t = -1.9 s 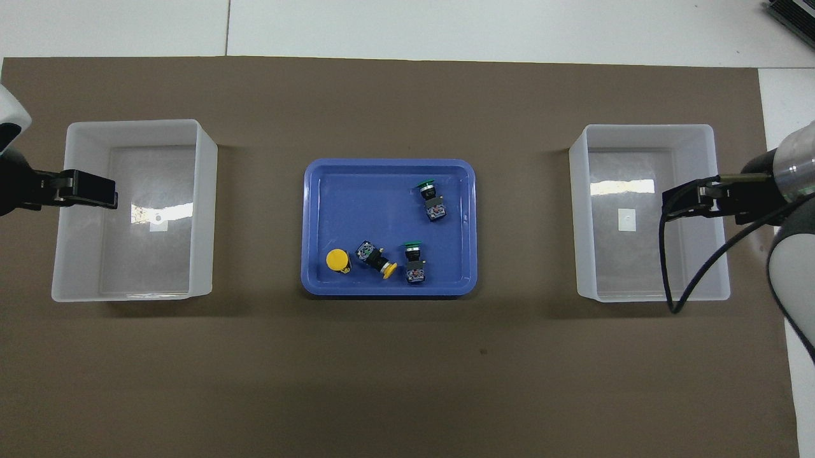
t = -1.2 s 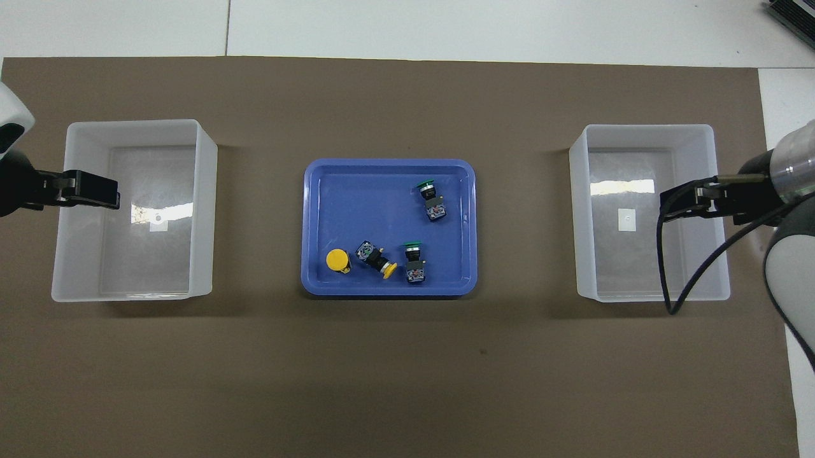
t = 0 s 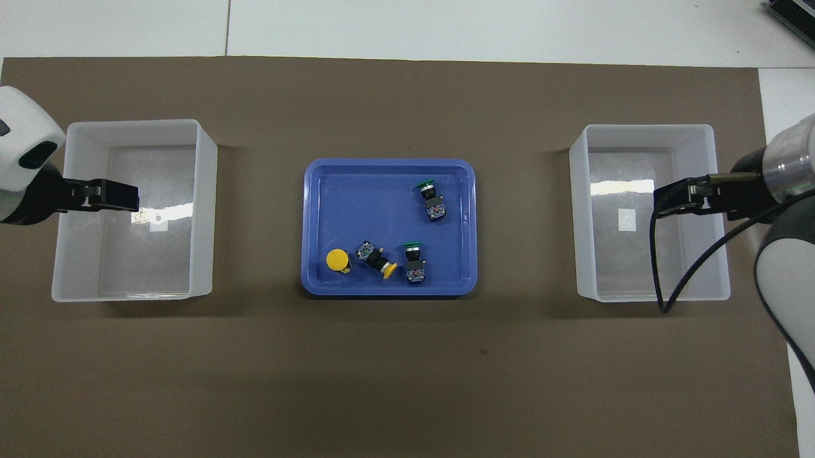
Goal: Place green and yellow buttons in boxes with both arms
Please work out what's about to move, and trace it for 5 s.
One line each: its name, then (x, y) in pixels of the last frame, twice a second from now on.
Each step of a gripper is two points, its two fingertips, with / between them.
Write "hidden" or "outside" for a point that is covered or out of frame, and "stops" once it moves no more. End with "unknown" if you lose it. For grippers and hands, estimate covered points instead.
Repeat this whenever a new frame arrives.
yellow push button: (337, 261) (337, 261) (337, 261) (337, 261) (337, 261) (337, 261) hidden hidden hidden (288, 192) (232, 167)
green push button: (432, 201) (432, 201) (432, 201) (432, 201) (432, 201) (432, 201) (433, 198) (446, 189) (515, 178) (624, 171) (652, 170)
robot's left gripper: (176, 203)/(112, 207) (283, 201)/(227, 210) (320, 207)/(269, 218) (340, 235)/(293, 247) (355, 242)/(311, 255) (349, 246)/(320, 254) (350, 256)/(326, 262) (348, 258)/(331, 262) (348, 242)/(331, 247) (297, 185)/(279, 192) (195, 147)/(175, 153)
robot's right gripper: (723, 203)/(655, 202) (641, 189)/(581, 183) (579, 181)/(525, 176) (513, 176)/(464, 175) (476, 173)/(431, 180) (455, 187)/(413, 197) (443, 194)/(425, 198) (484, 177)/(464, 180) (571, 168)/(550, 171) (641, 168)/(619, 171) (652, 170)/(631, 173)

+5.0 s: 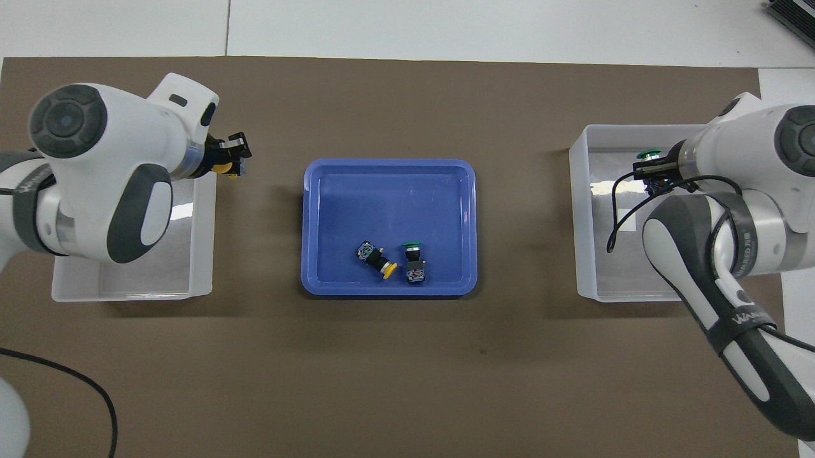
yellow push button: (228, 165) (132, 160) (150, 189) (161, 207) (162, 207) hidden hidden (162, 207) stops
green push button: (653, 170) (623, 179) (613, 187) (613, 192) hidden (613, 192) stops
green push button: (414, 262) (414, 262) (414, 262) (414, 262) (414, 262) (414, 262) (414, 262) (414, 262) hidden hidden (443, 246)
robot's left gripper: (187, 145)/(167, 151) (147, 165)/(127, 169) (168, 199)/(150, 203) (176, 192)/(135, 200) (173, 158)/(124, 165) (258, 172)/(217, 186) (315, 196)/(285, 222) (347, 221)/(325, 250) (373, 233)/(354, 260) (374, 240)/(363, 256) (371, 231)/(359, 246)
robot's right gripper: (649, 171)/(628, 174) (628, 181)/(609, 184) (632, 183)/(602, 187) (662, 168)/(610, 175) (587, 181)/(534, 183) (520, 199)/(469, 202) (474, 217)/(426, 221) (449, 241)/(406, 244) (430, 254)/(398, 255) (433, 246)/(418, 246) (497, 219)/(480, 219)

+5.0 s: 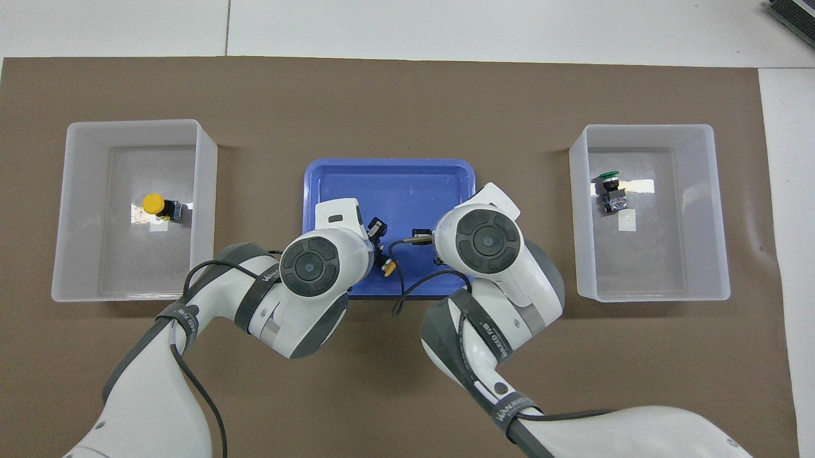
yellow push button: (376, 260) (352, 212) (288, 186) (136, 197) (116, 237) (128, 244) stops
green push button: (443, 246) (557, 208) (634, 192) (649, 177) (638, 176) (637, 178) stops
robot's left gripper: (370, 228)/(358, 244) (322, 180)/(309, 197) (219, 158)/(200, 172) (145, 177)/(122, 184) (127, 221)/(107, 224) (140, 231)/(120, 234) (138, 216)/(99, 220) (117, 195)/(65, 197) (100, 186)/(37, 184) (111, 200)/(41, 195) (116, 193)/(46, 188)
robot's right gripper: (504, 216)/(487, 216) (604, 190)/(586, 192) (659, 180)/(641, 183) (657, 168)/(641, 171) (644, 166)/(629, 169) (647, 174)/(632, 177) (666, 163)/(622, 175) (691, 155)/(638, 160) (710, 179)/(649, 179) (738, 201)/(673, 200) (740, 205)/(674, 204)

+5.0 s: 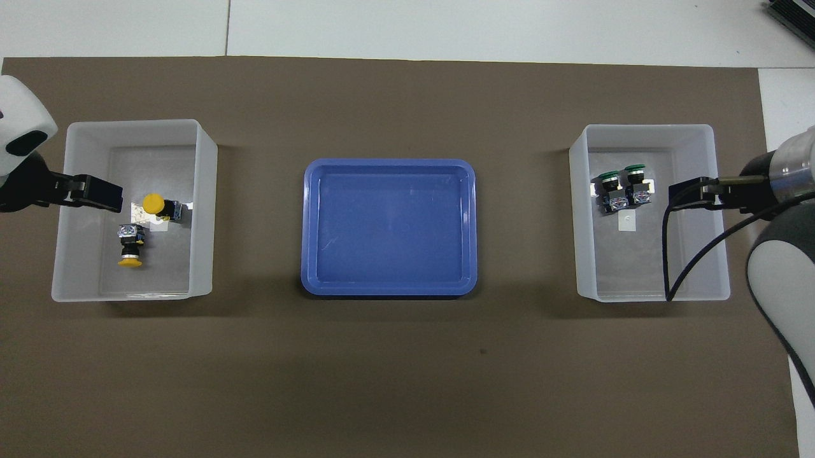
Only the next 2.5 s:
robot's left gripper: (115, 195)/(46, 190) (127, 188)/(59, 183) (96, 194)/(22, 190) stops

